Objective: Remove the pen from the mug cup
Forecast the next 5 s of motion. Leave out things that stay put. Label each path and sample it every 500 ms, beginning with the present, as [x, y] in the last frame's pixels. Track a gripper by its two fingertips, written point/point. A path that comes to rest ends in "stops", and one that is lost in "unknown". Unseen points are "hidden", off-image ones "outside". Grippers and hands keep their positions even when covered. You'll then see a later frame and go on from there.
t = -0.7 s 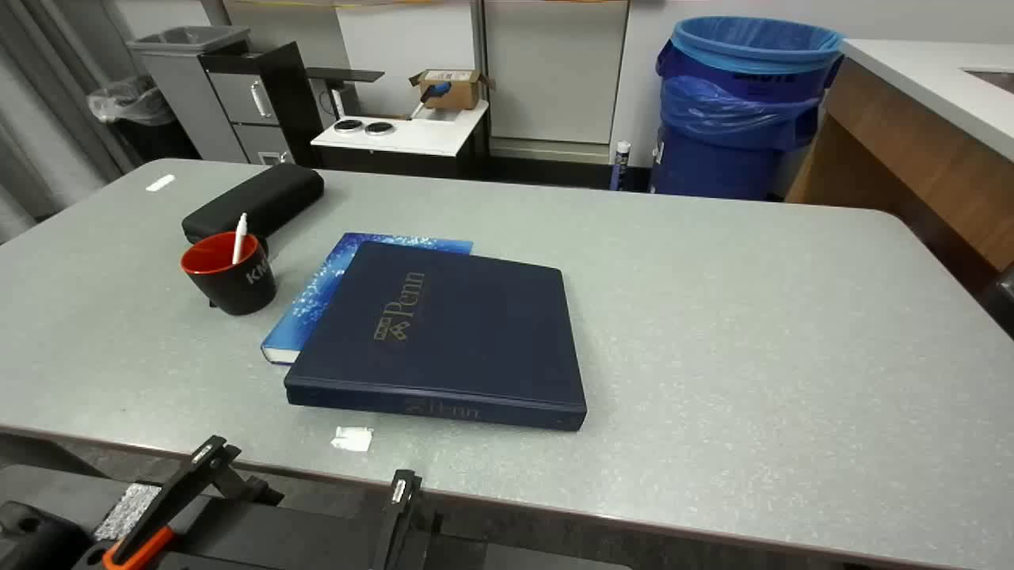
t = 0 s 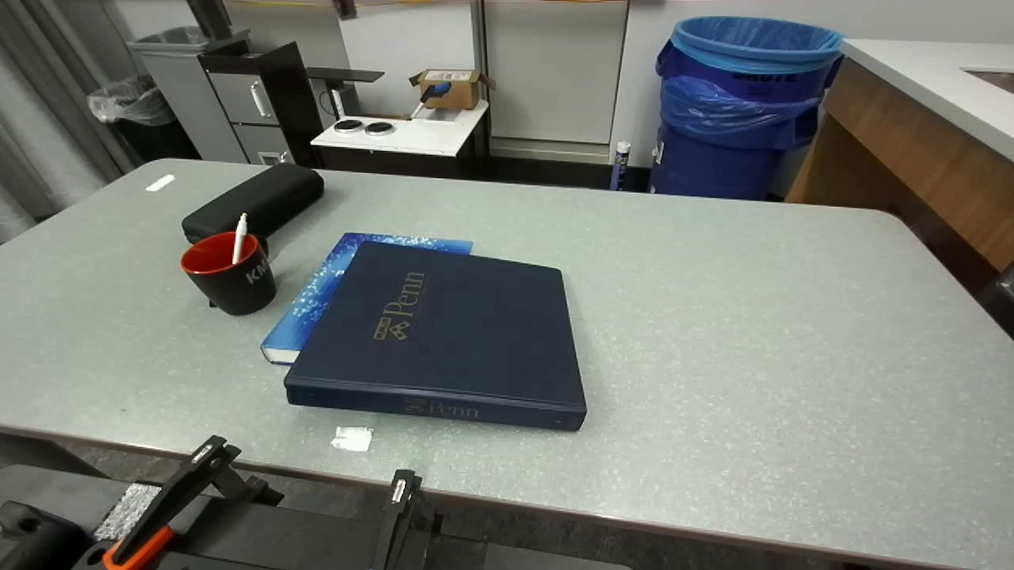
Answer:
white pen: [236, 258] [236, 258] [236, 258] [236, 258] [236, 258] [236, 258] [235, 258] [234, 258] [232, 254] [234, 239] [255, 197]
black robot gripper: [219, 36]/[347, 17] [209, 73]/[328, 57] [201, 108]/[311, 97] [202, 132]/[300, 132] [204, 156]/[289, 167] [207, 178]/[277, 193] [217, 193]/[264, 204] [226, 208]/[251, 214] [228, 211]/[239, 214] [225, 191]/[236, 193] [242, 146]/[254, 147]

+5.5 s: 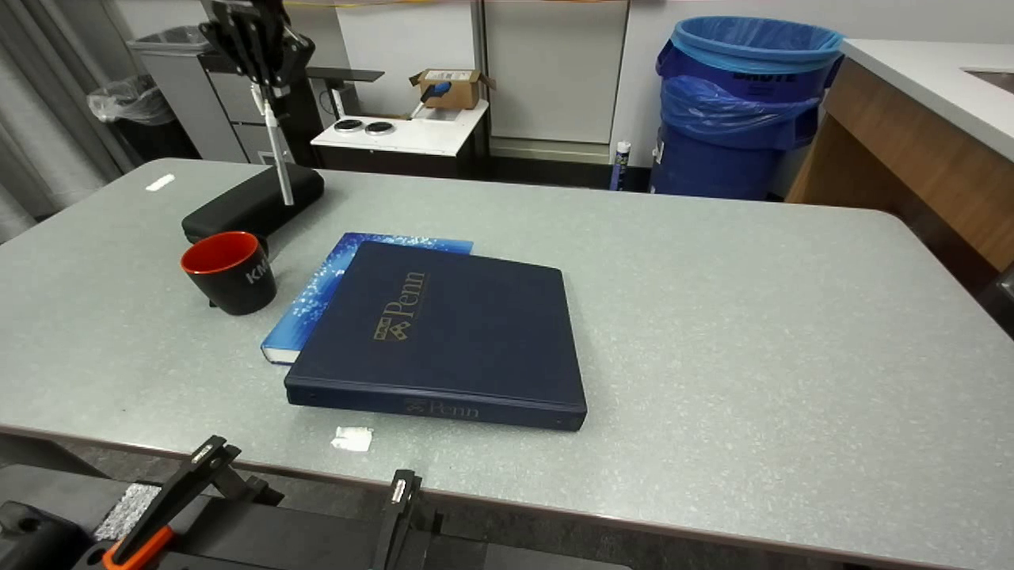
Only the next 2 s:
white pen: [277, 152] [324, 207] [349, 214] [352, 224] [355, 235]
black robot gripper: [260, 98]/[272, 98] [315, 167]/[328, 170] [353, 181]/[366, 185] [343, 175]/[373, 184] [333, 169]/[381, 182]

